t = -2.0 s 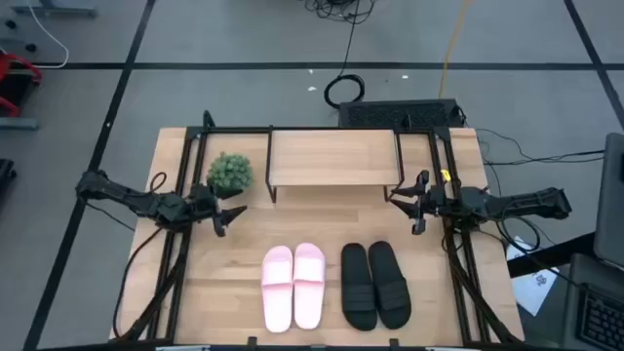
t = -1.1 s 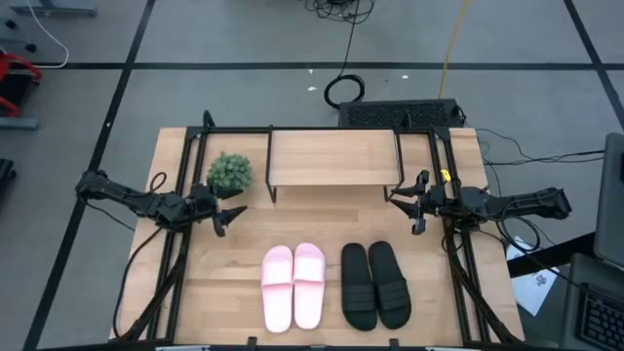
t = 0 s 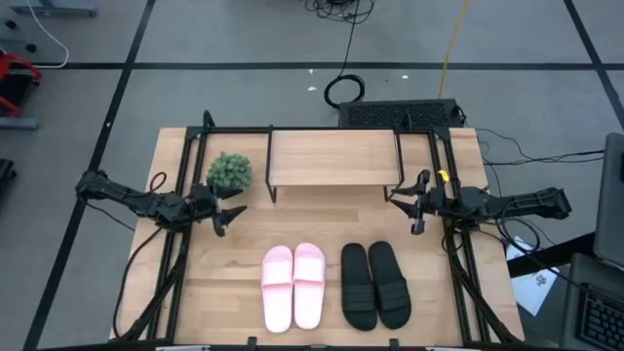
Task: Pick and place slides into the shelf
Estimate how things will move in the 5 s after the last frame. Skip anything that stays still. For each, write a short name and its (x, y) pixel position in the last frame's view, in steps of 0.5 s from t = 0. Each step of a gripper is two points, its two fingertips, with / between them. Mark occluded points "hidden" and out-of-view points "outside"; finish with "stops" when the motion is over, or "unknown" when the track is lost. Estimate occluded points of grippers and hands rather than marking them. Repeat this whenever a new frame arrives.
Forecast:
robot's left gripper: (243, 191)/(247, 207) (243, 190)/(246, 206) (241, 191)/(242, 208) (246, 214)/(241, 234) (256, 251)/(251, 273) (264, 258)/(260, 282) (264, 258)/(260, 282) (264, 258)/(260, 282) (264, 257)/(261, 281) (264, 256)/(261, 279) (267, 247)/(267, 270)
robot's right gripper: (389, 200)/(390, 192) (390, 198)/(391, 190) (403, 204)/(403, 194) (402, 254)/(397, 244) (396, 300)/(394, 288) (391, 315)/(390, 303) (393, 313)/(393, 303) (403, 292)/(402, 286) (409, 279)/(409, 273) (406, 274)/(405, 270) (405, 272)/(404, 269)

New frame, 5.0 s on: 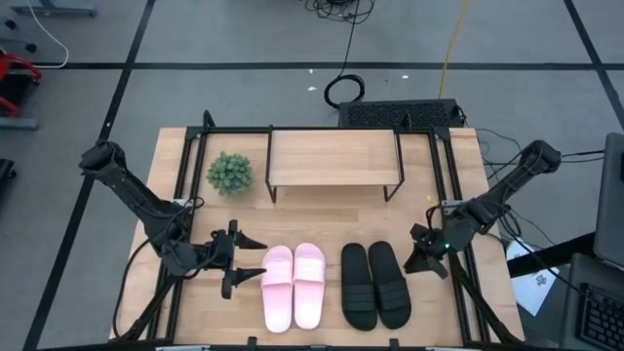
robot's right gripper: (405, 272)/(404, 269) (402, 271)/(401, 268) (400, 276)/(398, 269) (401, 283)/(399, 276) (402, 289)/(398, 281) (400, 289)/(397, 281) (399, 291)/(395, 284) (399, 295)/(395, 287) (399, 297)/(395, 290) (399, 299)/(395, 293) (397, 295)/(397, 295)

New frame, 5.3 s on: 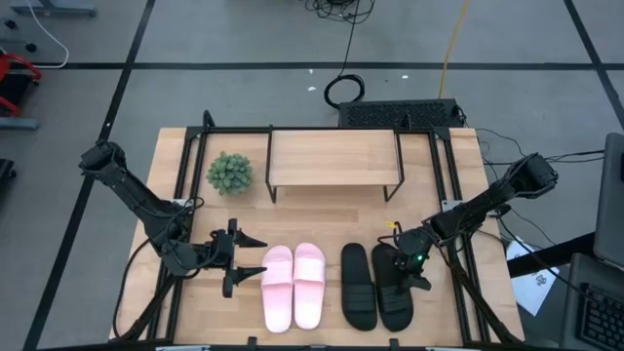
black slide sandal: (392, 288) (396, 282) (403, 264) (402, 228) (391, 195) (381, 161) (377, 145) (379, 147) (380, 150) (381, 153) (380, 155)
robot's right gripper: (396, 295)/(396, 295) (398, 289)/(398, 289) (406, 276)/(406, 276) (406, 243)/(406, 243) (395, 211)/(395, 211) (384, 171)/(384, 171) (381, 156)/(381, 156) (379, 149)/(379, 149) (383, 159)/(383, 159) stops

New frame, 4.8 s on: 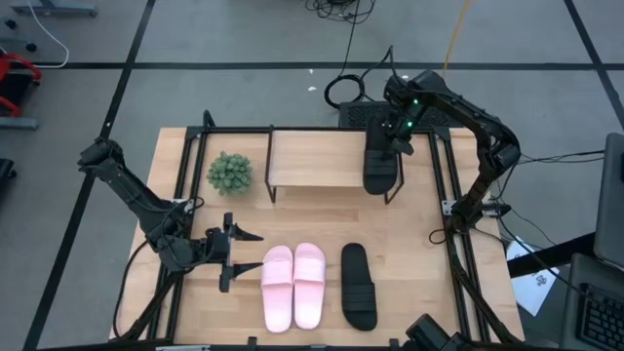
robot's right gripper: (383, 160)/(383, 160) (382, 157)/(382, 154) (382, 156)/(382, 151) (383, 149)/(383, 143) (388, 135)/(389, 128) (392, 144)/(392, 135) (386, 220)/(382, 212) (382, 264)/(378, 257) (381, 281)/(377, 275) (375, 290)/(372, 283) (374, 298)/(371, 291)

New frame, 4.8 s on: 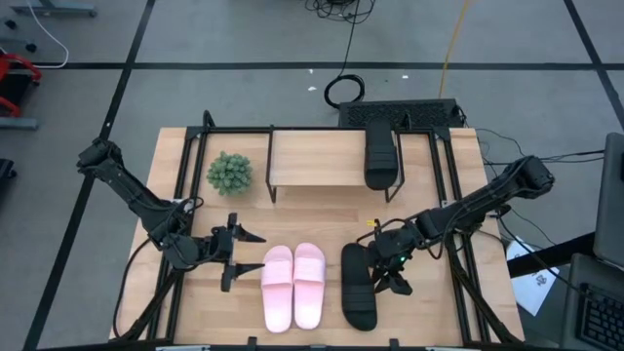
robot's right gripper: (374, 293)/(371, 286) (373, 298)/(370, 290) (373, 302)/(370, 294) (373, 314)/(371, 307) (374, 342)/(372, 336) outside/(364, 346) (370, 345)/(370, 345) (369, 349)/(369, 348) (347, 344)/(347, 344) (364, 294)/(364, 294) (377, 283)/(377, 283)

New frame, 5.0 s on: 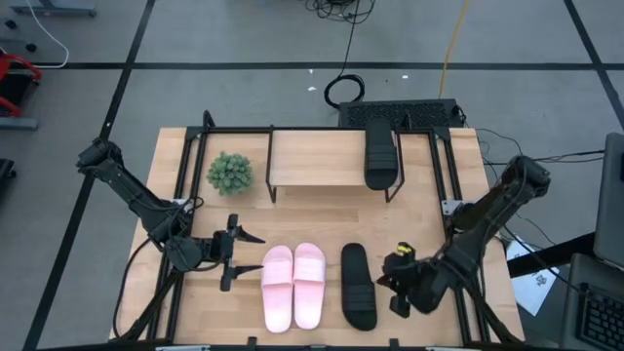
robot's right gripper: (377, 283)/(377, 283) (375, 285)/(375, 278) (371, 289)/(370, 278) (372, 291)/(370, 281) (368, 289)/(367, 279) (364, 301)/(362, 292) (366, 304)/(363, 295) (367, 304)/(365, 298) stops

